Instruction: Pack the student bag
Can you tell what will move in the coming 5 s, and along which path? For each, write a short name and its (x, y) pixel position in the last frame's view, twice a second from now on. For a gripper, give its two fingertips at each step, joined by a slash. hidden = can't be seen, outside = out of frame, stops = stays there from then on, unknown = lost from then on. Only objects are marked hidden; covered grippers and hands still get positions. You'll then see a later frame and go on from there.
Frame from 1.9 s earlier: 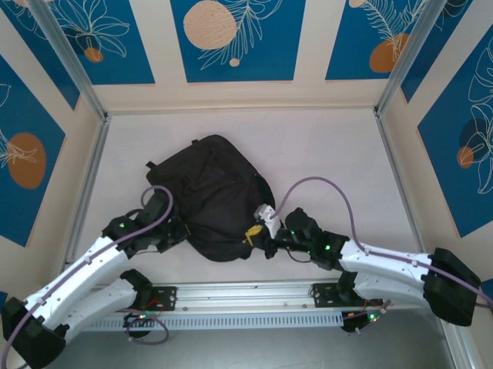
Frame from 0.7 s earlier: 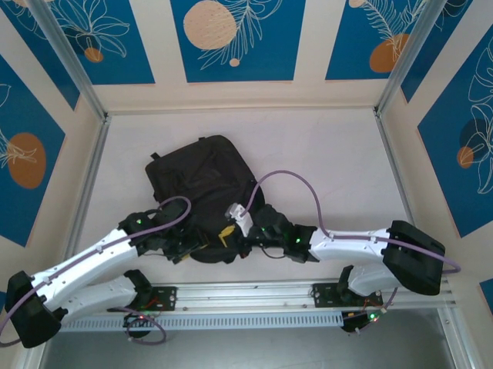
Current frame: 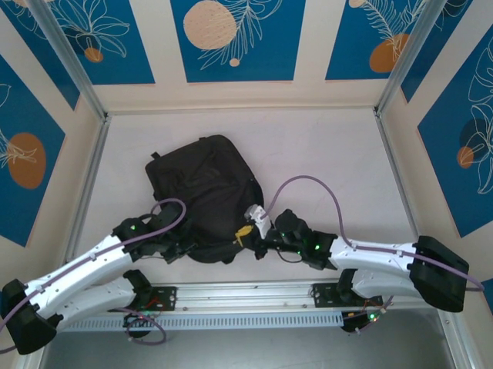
black backpack: (205, 198) (204, 196) (200, 192) (198, 189) (198, 189) (198, 189) (198, 189) (198, 189) (198, 188) (199, 188) (207, 189)
robot's left gripper: (194, 246)/(194, 246) (183, 245)/(183, 245) (169, 233)/(169, 233) (150, 222)/(169, 211) (181, 245)/(202, 233) (187, 242)/(205, 228) (196, 237)/(198, 236) (196, 237)/(196, 237) (196, 236)/(196, 236) (197, 236)/(197, 236) (205, 235)/(205, 235)
robot's right gripper: (238, 236)/(238, 235) (251, 221)/(251, 220) (249, 218)/(249, 218) (228, 210)/(228, 210) (230, 209)/(230, 209) (230, 211)/(230, 211) (231, 216)/(231, 215) (240, 204)/(240, 204) (245, 187)/(245, 187) (247, 172)/(247, 172) (255, 167)/(255, 167)

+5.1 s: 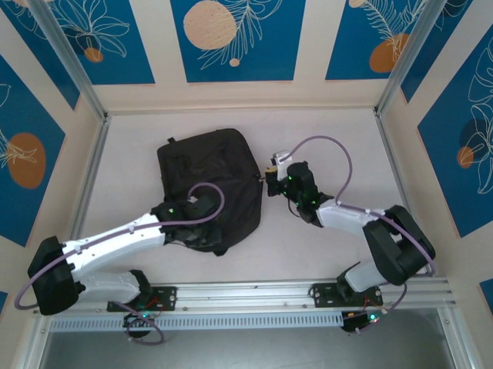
black backpack: (211, 189) (238, 193) stops
robot's left gripper: (217, 238)/(217, 238) (230, 241)/(230, 241) (216, 230)/(241, 238) (161, 174)/(193, 182) (126, 192)/(154, 186) (148, 178)/(174, 180) (151, 173)/(177, 176) stops
robot's right gripper: (269, 171)/(269, 171) (294, 184)/(300, 183) (286, 178)/(312, 171) (291, 168)/(320, 160) (318, 159)/(347, 161) (318, 178)/(343, 181) (312, 166)/(337, 165) (310, 170)/(334, 169) stops

